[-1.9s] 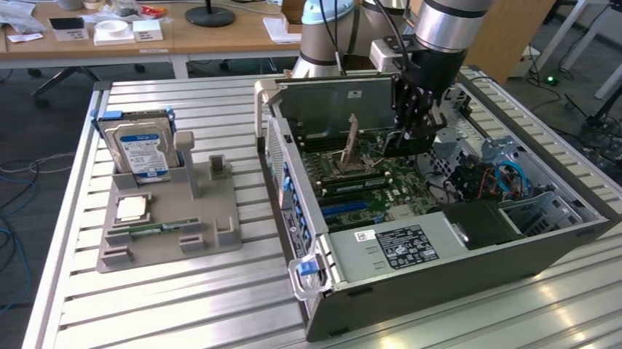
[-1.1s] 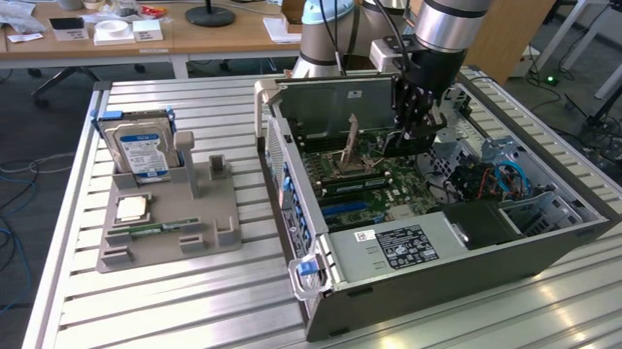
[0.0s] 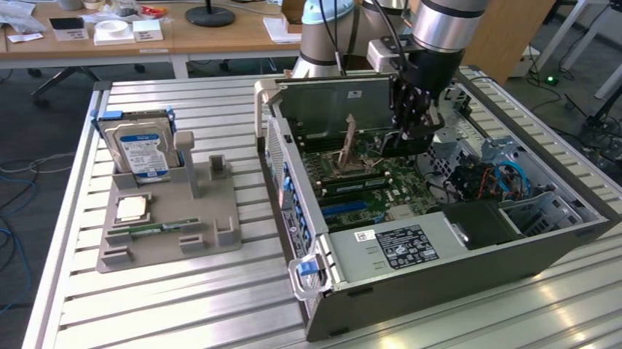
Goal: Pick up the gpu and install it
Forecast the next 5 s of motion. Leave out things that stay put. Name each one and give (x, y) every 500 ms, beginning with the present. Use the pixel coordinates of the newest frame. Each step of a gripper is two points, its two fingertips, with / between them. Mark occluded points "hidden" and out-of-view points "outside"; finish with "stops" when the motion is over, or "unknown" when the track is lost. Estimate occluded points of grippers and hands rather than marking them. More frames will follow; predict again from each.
graphics card with metal bracket: (384, 145) (381, 146) (379, 147) (377, 148) (378, 151) (378, 154) (379, 157) (380, 161) (377, 162) (374, 162) (371, 163)
gripper: (396, 139)/(400, 146) (395, 139)/(399, 146) (392, 140)/(395, 146) (390, 141)/(394, 148) (391, 143)/(395, 150) (392, 146)/(396, 153) (393, 150)/(397, 157) (394, 153)/(398, 160) (392, 154)/(396, 161) (389, 154)/(392, 161) (386, 155)/(390, 162)

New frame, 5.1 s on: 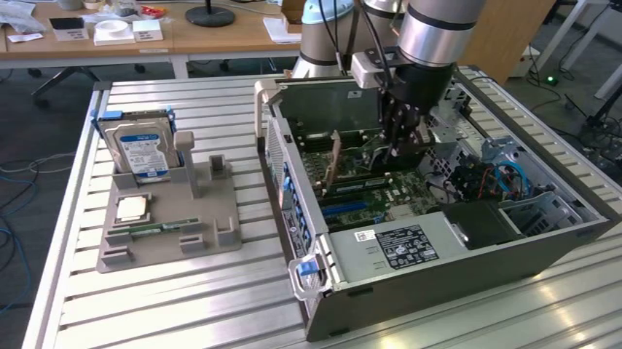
graphics card with metal bracket: (370, 163) (367, 164) (365, 165) (363, 167) (363, 168) (362, 170) (360, 173) (359, 175) (358, 176) stops
gripper: (385, 155)/(389, 162) (382, 155)/(386, 162) (380, 157)/(384, 164) (378, 159)/(382, 167) (378, 159)/(382, 167) (377, 161)/(380, 168) (375, 164)/(379, 171) (374, 167)/(378, 174) stops

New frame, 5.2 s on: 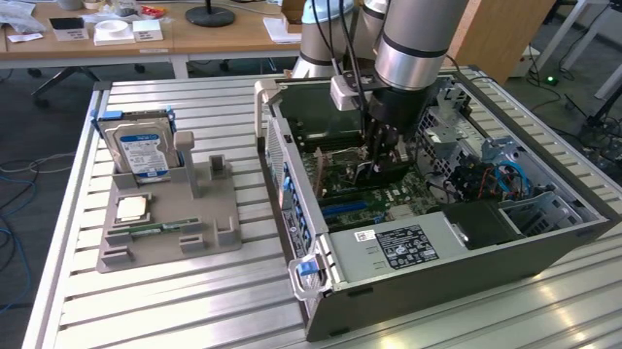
graphics card with metal bracket: (354, 178) (353, 180) (352, 182) (351, 184) (351, 185) (350, 186) (349, 188) (348, 189) (347, 191) stops
gripper: (370, 169)/(373, 177) (368, 171)/(372, 179) (368, 173)/(371, 181) (367, 176)/(371, 184) (367, 177)/(370, 185) (366, 178)/(369, 185) (365, 182)/(368, 189) (363, 183)/(367, 190) stops

